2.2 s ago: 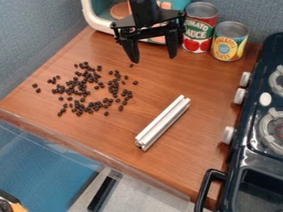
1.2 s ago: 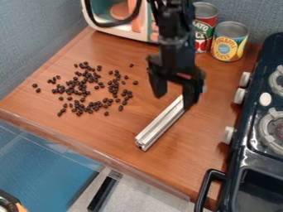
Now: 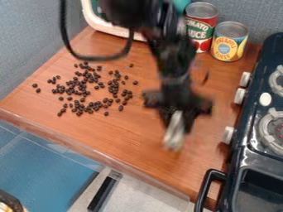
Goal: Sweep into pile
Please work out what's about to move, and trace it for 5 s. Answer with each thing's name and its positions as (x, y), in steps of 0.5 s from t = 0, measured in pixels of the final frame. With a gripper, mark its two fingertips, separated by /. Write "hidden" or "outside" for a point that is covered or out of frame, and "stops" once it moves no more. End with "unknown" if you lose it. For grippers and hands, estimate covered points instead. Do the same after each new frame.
silver aluminum bar: (177, 118) (141, 105) (104, 92) (80, 97) (65, 112) (58, 118) (63, 115) (69, 106) (76, 94) (89, 87) (99, 82)
dark coffee beans: (90, 90) (90, 90) (90, 90) (90, 90) (90, 90) (90, 90) (90, 90) (91, 89) (93, 85) (98, 81) (101, 79)
black robot gripper: (168, 129)/(186, 132) (135, 116)/(149, 114) (101, 103)/(112, 95) (80, 108)/(91, 98) (68, 127)/(79, 115) (61, 132)/(73, 120) (66, 128)/(77, 116) (74, 119)/(83, 107) (82, 107)/(89, 95) (94, 99)/(100, 87) (104, 93)/(109, 82)

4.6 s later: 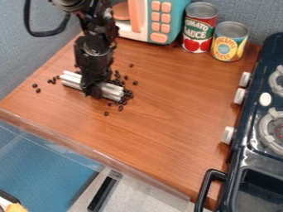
silver aluminum bar: (92, 86) (101, 81) (111, 75) (113, 61) (111, 68) (104, 101) (97, 121) (109, 97) (116, 83) (109, 77) (101, 72)
dark coffee beans: (100, 81) (102, 79) (104, 77) (105, 76) (105, 76) (105, 76) (105, 76) (106, 75) stops
black robot gripper: (97, 98)/(103, 86) (106, 92)/(111, 80) (116, 86)/(119, 74) (118, 72)/(121, 60) (115, 82)/(119, 69) (108, 115)/(114, 102) (103, 134)/(109, 121) (115, 109)/(120, 96) (122, 94)/(126, 82) (114, 89)/(118, 78) (105, 85)/(110, 73)

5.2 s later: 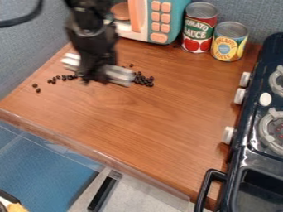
silver aluminum bar: (98, 70) (55, 91) (31, 94) (23, 89) (21, 94) (22, 98) (28, 87) (29, 94) (36, 92) (64, 82) (76, 78)
black robot gripper: (102, 83)/(107, 71) (61, 105)/(70, 92) (37, 109)/(49, 97) (28, 104)/(41, 94) (23, 110)/(38, 101) (23, 115)/(39, 105) (30, 104)/(45, 95) (29, 109)/(45, 101) (34, 107)/(50, 100) (64, 97)/(78, 89) (74, 90)/(88, 83)

